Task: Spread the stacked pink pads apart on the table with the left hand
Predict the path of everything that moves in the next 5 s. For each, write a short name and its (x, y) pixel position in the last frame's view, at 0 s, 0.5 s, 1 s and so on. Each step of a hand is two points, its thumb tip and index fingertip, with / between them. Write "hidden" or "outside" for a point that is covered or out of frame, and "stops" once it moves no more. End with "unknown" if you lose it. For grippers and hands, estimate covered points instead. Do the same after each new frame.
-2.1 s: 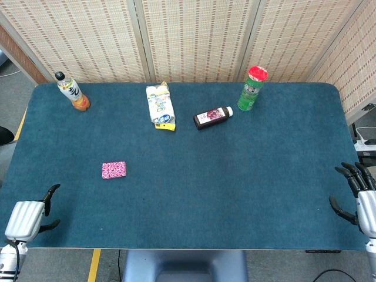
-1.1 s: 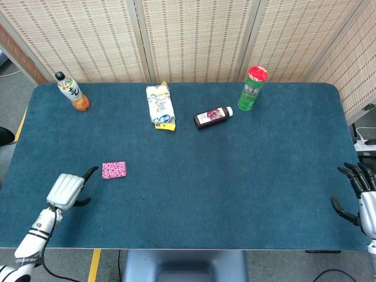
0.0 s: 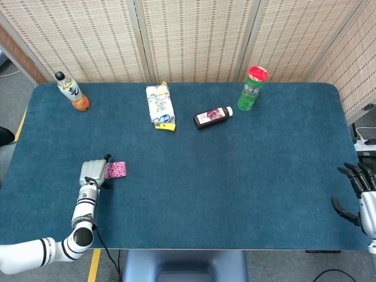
pink patterned pad: (114, 170) (114, 170) (114, 170) (114, 170) (114, 170) (114, 170) (110, 172) (86, 183) (76, 185) (79, 180) (79, 180)
left hand: (112, 186)/(110, 155) (117, 182)/(115, 153) (114, 183)/(110, 156) (116, 181)/(112, 156) (117, 180)/(113, 157) (117, 180)/(113, 157) (111, 183)/(109, 159) (88, 193)/(85, 169) (78, 197)/(76, 170) (92, 192)/(91, 163) (110, 185)/(109, 160)

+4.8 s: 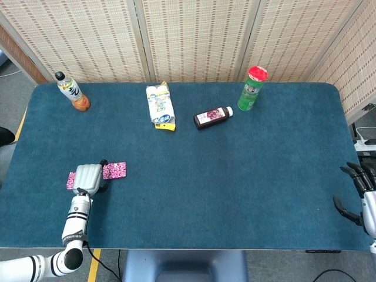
pink patterned pad: (114, 170) (114, 170) (114, 170) (114, 170) (114, 170) (114, 171) (115, 171) (115, 171) (114, 172) (103, 183) (88, 202)
left hand: (107, 185)/(106, 161) (113, 185)/(112, 159) (115, 183)/(113, 157) (117, 183)/(114, 157) (117, 182)/(114, 158) (118, 182)/(115, 158) (119, 182)/(116, 158) (119, 182)/(116, 159) (118, 182)/(115, 159) (107, 193)/(105, 169) (92, 213)/(89, 189)

